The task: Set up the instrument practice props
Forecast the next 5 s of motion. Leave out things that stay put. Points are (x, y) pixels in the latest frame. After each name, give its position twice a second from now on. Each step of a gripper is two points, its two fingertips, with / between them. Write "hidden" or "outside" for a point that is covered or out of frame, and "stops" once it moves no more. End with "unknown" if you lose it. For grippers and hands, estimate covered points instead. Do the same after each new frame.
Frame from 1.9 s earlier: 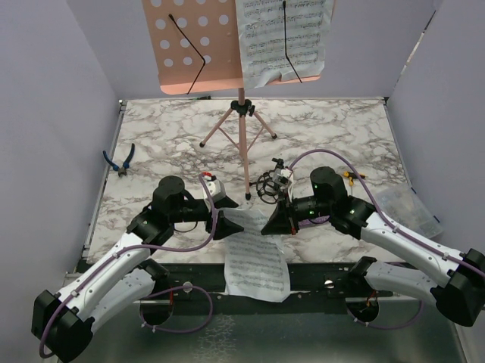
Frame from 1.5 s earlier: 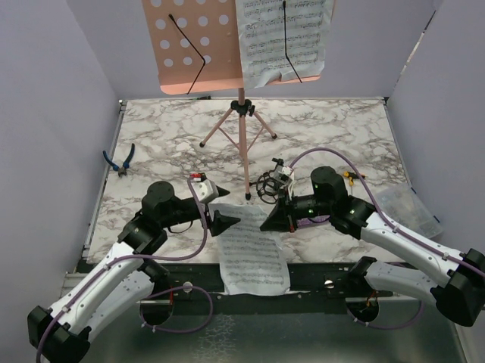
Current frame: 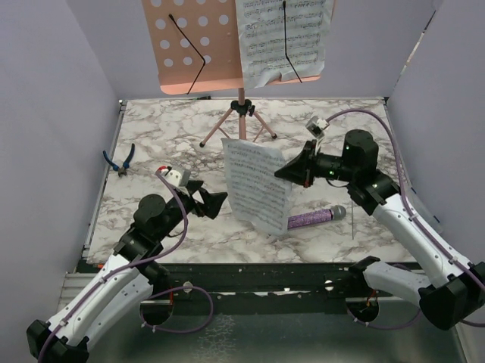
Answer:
sheet music page: (257, 185) (264, 190) (261, 197) (256, 196) (252, 193) (250, 188) (248, 187) (248, 186) (254, 180) (267, 169) (275, 155)
robot's left gripper: (205, 182)/(227, 193) (227, 184)/(243, 198) (239, 187)/(247, 203) (245, 200)/(245, 200) (241, 198)/(241, 198) (241, 195)/(241, 195) (240, 193)/(240, 193) (236, 186)/(241, 200) (232, 182)/(242, 201) (220, 189)/(236, 194) (213, 204)/(233, 198)
robot's right gripper: (275, 173)/(276, 172) (284, 182)/(284, 181) (288, 183)/(288, 183) (284, 177)/(284, 176) (279, 185)/(279, 172) (270, 193)/(267, 184) (262, 193)/(260, 188) (261, 189)/(261, 189) (263, 188)/(263, 187) (275, 174)/(275, 174) (285, 162)/(286, 162)

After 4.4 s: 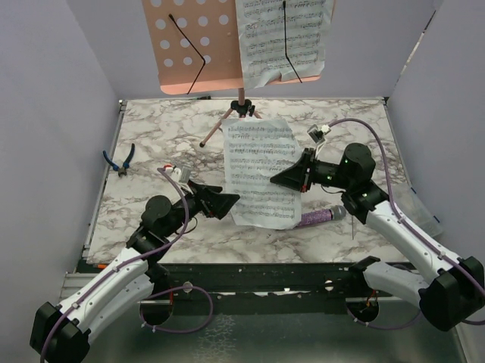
sheet music page: (262, 173) (275, 157) (275, 146) (270, 152) (272, 137) (276, 107) (281, 63) (279, 37) (273, 28) (271, 21) (269, 14)
robot's left gripper: (223, 187)/(238, 194) (213, 204)/(232, 198) (213, 199)/(234, 194) (211, 170)/(235, 170) (192, 152)/(219, 153) (194, 119)/(220, 123) (193, 83)/(220, 85) (192, 69)/(220, 68) (197, 65)/(217, 64) (200, 60)/(211, 59) (204, 59)/(208, 59)
robot's right gripper: (271, 178)/(271, 178) (285, 164)/(285, 164) (281, 154)/(281, 153) (278, 162)/(278, 161) (280, 166)/(280, 166) (288, 122)/(288, 121) (289, 80)/(289, 79) (287, 45)/(287, 45) (282, 34)/(283, 34) (280, 26)/(280, 26) (277, 20)/(277, 20)

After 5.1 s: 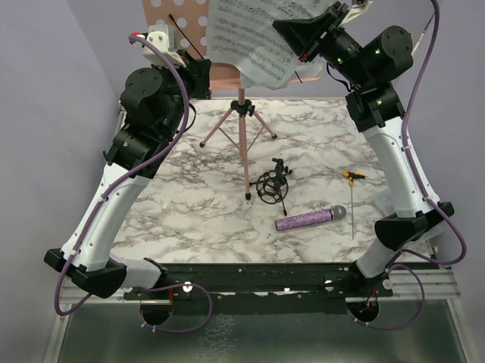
sheet music page: (268, 16) (264, 17) (261, 18) (260, 20) (259, 20) (259, 19) (256, 16) (242, 17) (216, 28) (202, 33) (198, 34)
robot's left gripper: (205, 59)/(207, 59) (212, 65)/(212, 65) (183, 62)/(207, 60) (194, 64)/(214, 61) (204, 58)/(208, 58) (206, 58)/(206, 58) (208, 59)/(208, 59) (213, 60)/(213, 60) (214, 61)/(214, 61) (210, 63)/(214, 63) (205, 62)/(211, 63)
robot's right gripper: (274, 21)/(274, 21) (268, 23)/(269, 23) (267, 25)/(267, 24) (267, 25)/(267, 25) (265, 28)/(266, 28) (266, 27)/(266, 27) (263, 20)/(264, 20) (252, 19)/(252, 19) (221, 34)/(221, 34) (212, 40)/(215, 37) (212, 57)/(217, 51)

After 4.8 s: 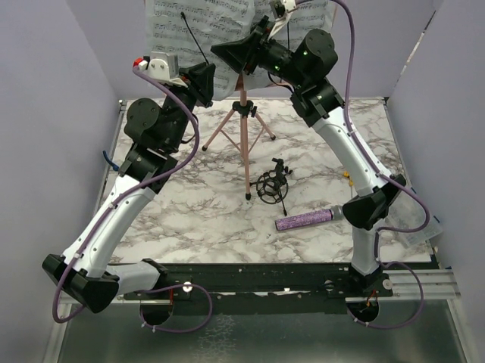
sheet music page: (199, 33) (197, 35) (196, 33) (193, 29) (187, 28) stops
robot's left gripper: (207, 63)/(213, 63) (205, 62)/(211, 63) (206, 63)/(209, 63) (207, 63)/(208, 63) (207, 63)/(207, 63) (209, 63)/(209, 63) (208, 64)/(212, 64) (198, 70)/(211, 72) (191, 95)/(205, 97) (193, 127)/(207, 129) (193, 152)/(215, 153)
robot's right gripper: (210, 48)/(215, 42) (218, 63)/(223, 58) (227, 53)/(227, 52) (226, 46)/(226, 46) (221, 45)/(221, 45) (220, 44)/(220, 43) (216, 47)/(217, 45) (216, 45)/(216, 44) (217, 42)/(218, 41) (218, 40)/(224, 35) (223, 48)/(235, 36)

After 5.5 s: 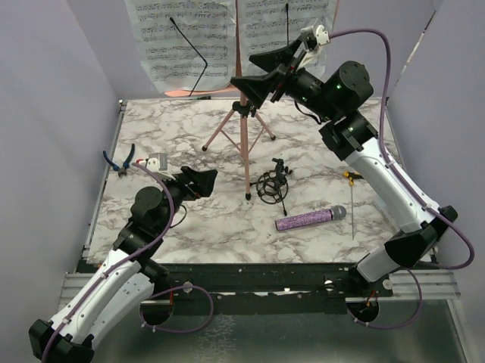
purple glitter microphone: (311, 218) (311, 218) (311, 218) (311, 218) (311, 218) (311, 218) hidden hidden hidden hidden (312, 204)
robot's left gripper: (194, 171)/(215, 170) (193, 185)/(213, 179) (201, 191)/(221, 188) (225, 182)/(244, 183) (287, 178)/(306, 194) (312, 202)/(326, 228) (312, 206)/(319, 228) (306, 215)/(310, 228) (307, 216)/(310, 226) (317, 217)/(320, 227) (320, 210)/(325, 220)
robot's right gripper: (231, 78)/(248, 57) (254, 125)/(273, 109) (269, 159)/(290, 153) (307, 162)/(321, 169) (316, 167)/(328, 176) (324, 166)/(340, 175) (327, 167)/(344, 177) (327, 168)/(344, 179) (327, 161)/(344, 172) (330, 141)/(347, 149) (331, 131)/(345, 133)

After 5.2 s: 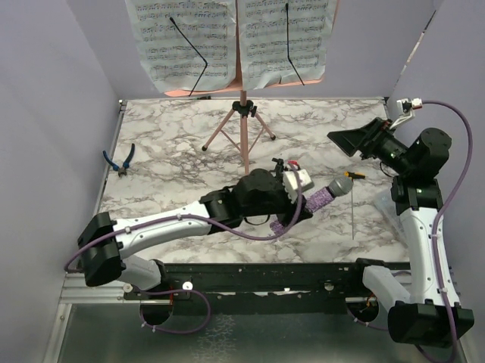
purple glitter microphone: (312, 204) (286, 178) (274, 168) (276, 170) (277, 171) (283, 169) (295, 163) (304, 161) (311, 161) (318, 160) (321, 159)
robot's left gripper: (308, 204)/(313, 214) (280, 174)/(285, 180) (275, 168)/(280, 171) (277, 172)/(281, 174) (278, 172)/(281, 174) (271, 169)/(280, 175) (245, 175)/(262, 176) (257, 189)/(273, 190) (273, 190)/(290, 192) (284, 184)/(300, 185) (291, 173)/(307, 173)
robot's right gripper: (330, 133)/(342, 133) (324, 148)/(333, 147) (306, 158)/(309, 155) (275, 158)/(276, 155) (270, 157)/(271, 155) (276, 155)/(279, 153) (290, 150)/(297, 148) (297, 149)/(305, 147) (304, 147)/(312, 146) (313, 146)/(322, 144) (316, 146)/(326, 144)

